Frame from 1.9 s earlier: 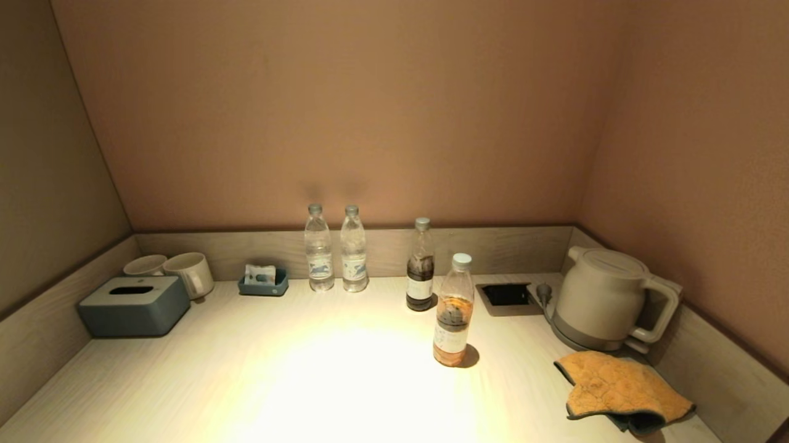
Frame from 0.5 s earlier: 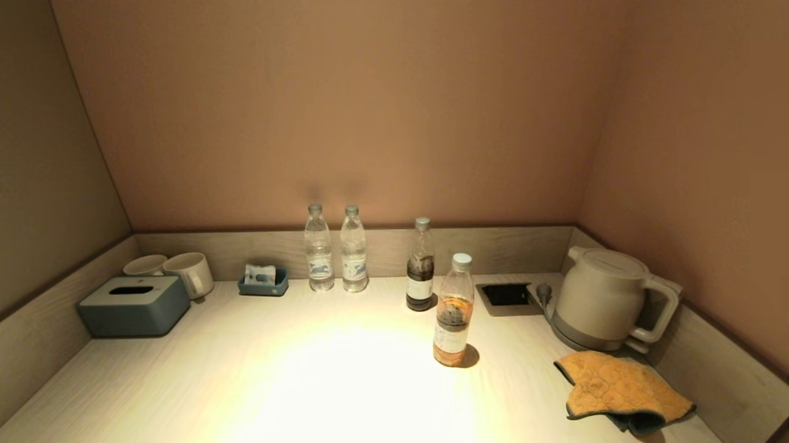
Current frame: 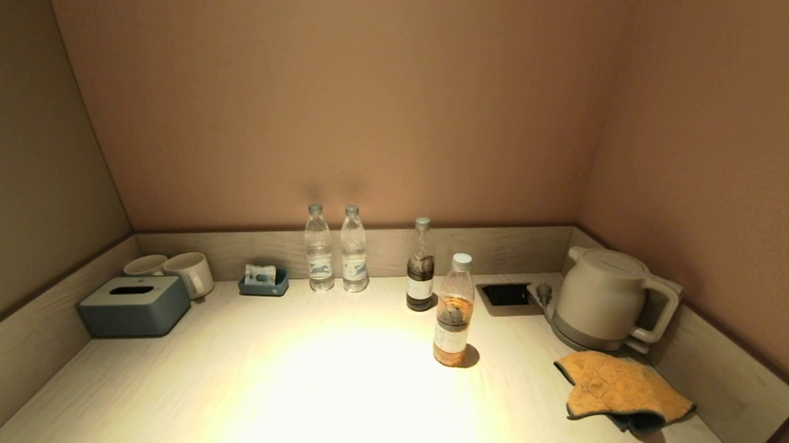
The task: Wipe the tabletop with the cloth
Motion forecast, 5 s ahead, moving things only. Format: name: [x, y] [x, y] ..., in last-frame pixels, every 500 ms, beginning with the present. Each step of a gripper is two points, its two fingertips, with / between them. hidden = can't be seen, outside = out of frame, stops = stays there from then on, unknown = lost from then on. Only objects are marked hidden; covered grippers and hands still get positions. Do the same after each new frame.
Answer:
orange cloth: [623, 390] [623, 390] [623, 390] [623, 390] [623, 390] [623, 390] [623, 391] [623, 391] [623, 391] [622, 387] [610, 341]
right gripper: outside outside [667, 305]/[672, 302] [608, 312]/[622, 304] [608, 343]/[638, 329] [612, 373]/[657, 355] [608, 380]/[654, 362] [604, 387]/[651, 370] [602, 393]/[646, 378] [612, 384]/[623, 379] [608, 331]/[615, 325]

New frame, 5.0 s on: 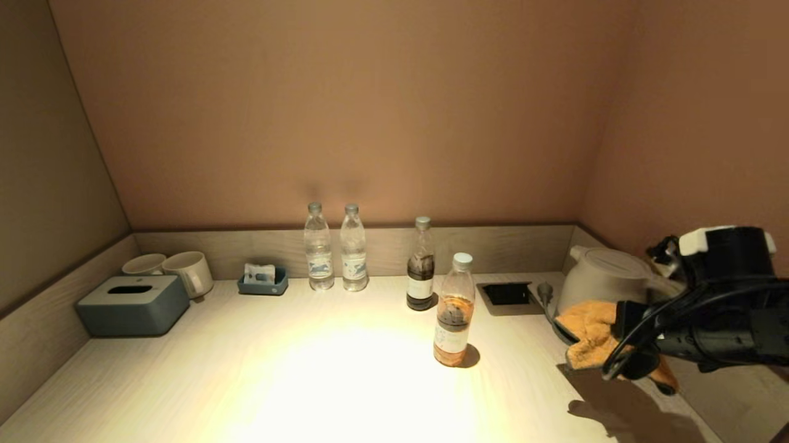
orange cloth: [610, 341] [566, 321] [501, 310] [427, 305] [378, 315] [337, 328] [302, 337] [280, 343] [266, 357] [260, 362] [259, 373]
right gripper: [608, 331]/[615, 325] [559, 306]/[566, 302] [494, 294]/[501, 290] [421, 288]/[429, 284] [370, 301]/[377, 297] [324, 319]/[330, 314] [286, 331]/[293, 326] [264, 341]/[270, 337] [250, 359]/[256, 354] [244, 369]/[250, 363] [241, 381]/[247, 375]

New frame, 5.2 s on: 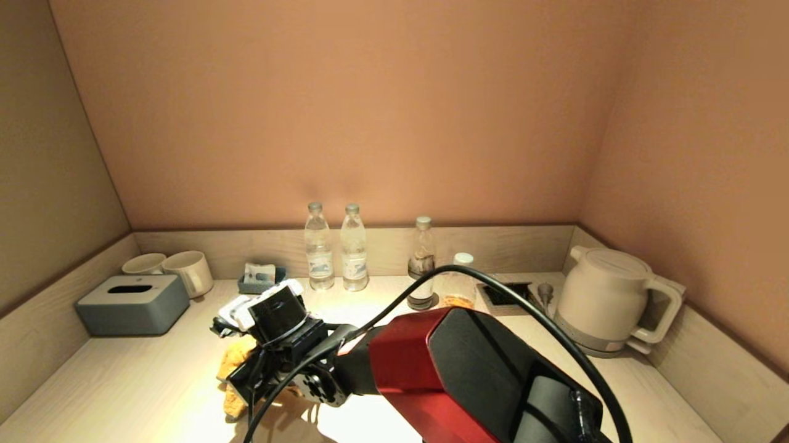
right gripper: [240, 386]/[247, 380] [237, 397]/[253, 377] [234, 409]/[260, 373] [230, 375]/[256, 344] outside outside outside outside outside outside outside

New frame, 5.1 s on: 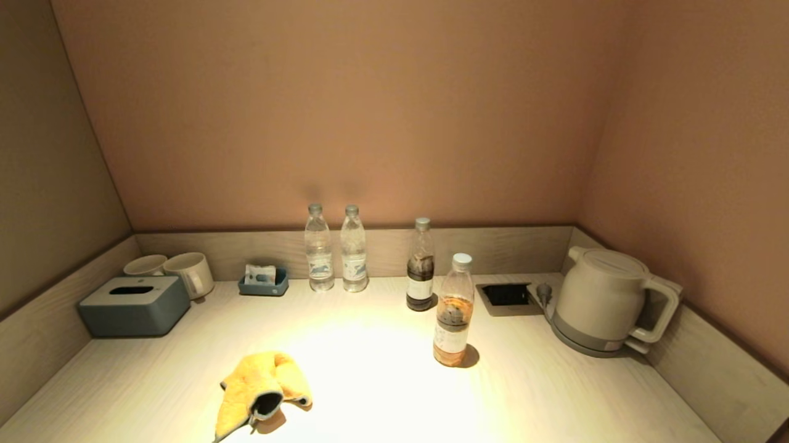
orange cloth: [261, 391] [261, 391] [261, 391] [261, 391] [261, 391] [261, 392] [258, 394] [254, 395] [246, 392] [205, 363] [179, 357]
left gripper: outside outside outside [118, 341]/[113, 337] [204, 345]/[179, 335] [284, 351]/[241, 335] [276, 368]/[239, 356] [264, 379]/[242, 370] [248, 384]/[239, 378] [209, 347]/[201, 343] [185, 338]/[177, 335]

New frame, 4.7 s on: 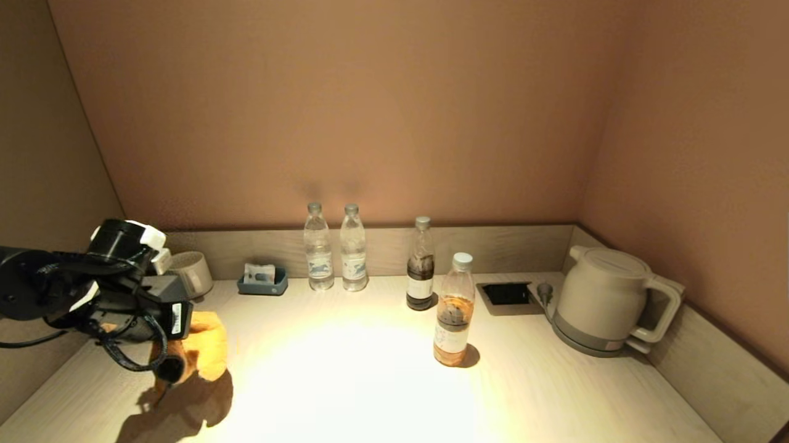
orange cloth: [186, 349] [174, 364] [178, 383] [200, 386] [240, 390] [282, 400] [308, 419] [276, 415] [211, 403] [172, 411] [185, 404]
left gripper: [191, 330]/[184, 326] [180, 345]/[172, 343] [186, 378]/[178, 375] [216, 383]/[207, 380] [258, 389]/[250, 384] [299, 402]/[292, 397] [325, 420]/[318, 414] [294, 414]/[286, 409] [230, 401]/[221, 397] [191, 407]/[183, 403] [207, 399]/[199, 395]

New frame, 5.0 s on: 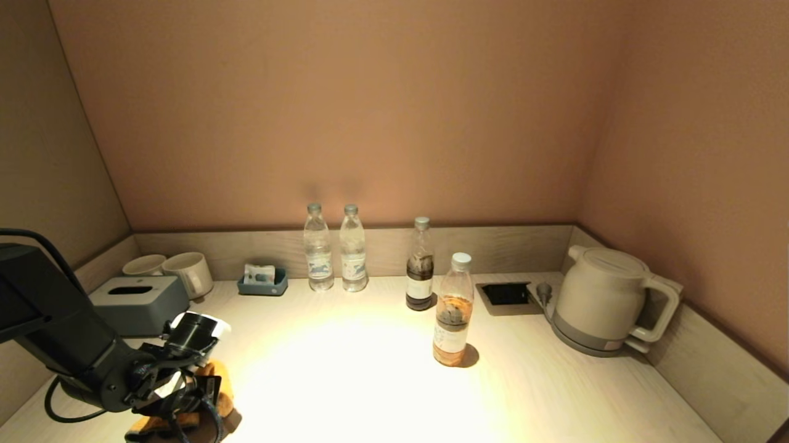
orange cloth: [185, 404] [255, 397] [260, 399] [259, 401] [259, 404] [228, 370] [197, 336] [170, 310] [159, 318] [148, 326] [104, 335]
left gripper: [207, 399]/[199, 395] [279, 393]/[271, 388] [279, 395]/[271, 390] [275, 397]/[266, 393] [270, 399]/[260, 396] [244, 362]/[235, 359] [219, 326]/[210, 322] [195, 297]/[186, 293] [176, 300]/[169, 296] [158, 303]/[151, 299] [113, 310]/[107, 306]

